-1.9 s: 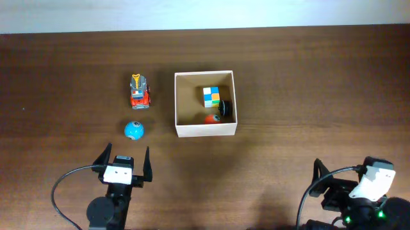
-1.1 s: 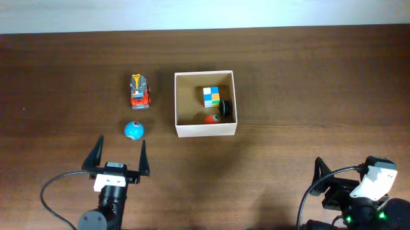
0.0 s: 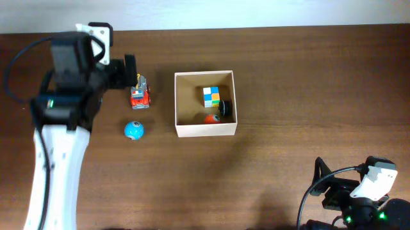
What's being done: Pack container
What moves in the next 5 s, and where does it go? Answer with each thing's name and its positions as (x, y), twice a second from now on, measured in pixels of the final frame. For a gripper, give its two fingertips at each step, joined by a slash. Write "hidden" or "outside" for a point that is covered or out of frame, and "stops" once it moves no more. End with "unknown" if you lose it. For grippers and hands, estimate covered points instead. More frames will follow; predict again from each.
red and grey toy truck: (140, 91) (140, 91) (140, 91) (140, 91) (140, 91) (140, 91) (140, 91) (140, 91) (142, 91) (148, 87) (154, 83)
robot's left gripper: (93, 58)/(131, 60) (106, 66)/(140, 66) (113, 69)/(143, 69) (118, 73)/(147, 72) (123, 86)/(151, 85) (124, 90)/(151, 89) (131, 89)/(158, 90) (133, 89)/(152, 90) (135, 89)/(149, 90) (136, 89)/(148, 90) (131, 75)/(144, 75)

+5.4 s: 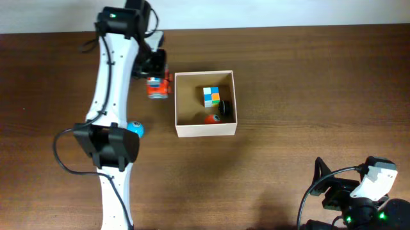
red and grey toy truck: (159, 80) (183, 86) (187, 88) (188, 91) (191, 95) (193, 100) (192, 103) stops
robot's left gripper: (153, 75)/(166, 76) (176, 79)/(189, 81) (182, 82)/(195, 83) (181, 84)/(195, 84) (187, 87)/(201, 88) (188, 92)/(203, 93) (182, 89)/(203, 90) (127, 55)/(161, 53) (96, 106)/(131, 99) (110, 130)/(141, 123) (116, 132)/(145, 124)

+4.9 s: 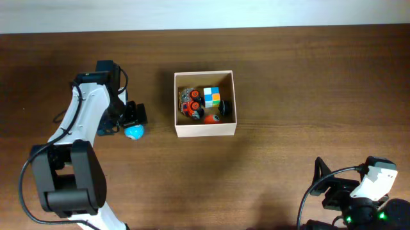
blue ball with eye: (134, 130) (134, 130) (134, 131) (141, 127) (162, 113) (182, 100) (187, 121) stops
robot's left gripper: (115, 133)/(144, 126) (119, 135)/(147, 127) (125, 135)/(143, 130) (125, 129)/(139, 125) (155, 79)/(172, 79) (173, 80)/(205, 84) (169, 76)/(201, 82) (150, 79)/(186, 86) (145, 84)/(181, 91) (159, 49)/(192, 63) (106, 86)/(142, 92)

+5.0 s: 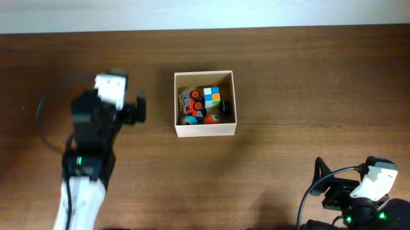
robot's left gripper: (106, 86)/(142, 92) (97, 125)/(135, 128) (100, 136)/(137, 139) (101, 145)/(136, 146) stops
robot's right gripper: (317, 159)/(357, 165) (317, 158)/(357, 165) (317, 158)/(357, 165) (317, 158)/(357, 165) (317, 158)/(357, 165) (317, 158)/(357, 165) (316, 161)/(355, 168) (305, 144)/(343, 141) (296, 137)/(333, 133) (288, 142)/(321, 138) (288, 142)/(321, 138)

